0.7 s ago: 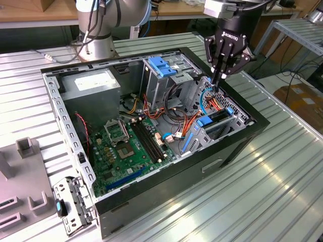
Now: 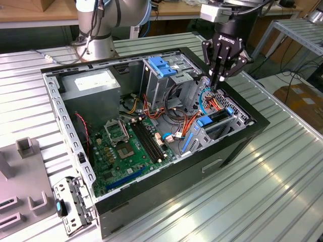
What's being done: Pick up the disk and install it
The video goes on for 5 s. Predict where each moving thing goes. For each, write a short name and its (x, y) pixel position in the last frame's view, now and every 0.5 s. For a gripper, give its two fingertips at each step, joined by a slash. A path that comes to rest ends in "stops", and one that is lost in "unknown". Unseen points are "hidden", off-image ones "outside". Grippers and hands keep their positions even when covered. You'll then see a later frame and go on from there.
blue SATA cable: (203, 96) (203, 97) (203, 98) (204, 99) (204, 100) (204, 101) (204, 103) stops
gripper: (215, 85)/(219, 87) (216, 88)/(218, 89) (217, 90)/(219, 91) (218, 92)/(222, 94) (220, 95)/(222, 96) (221, 99)/(223, 100) (221, 106)/(223, 107) (218, 105)/(220, 106) (220, 106)/(222, 108) stops

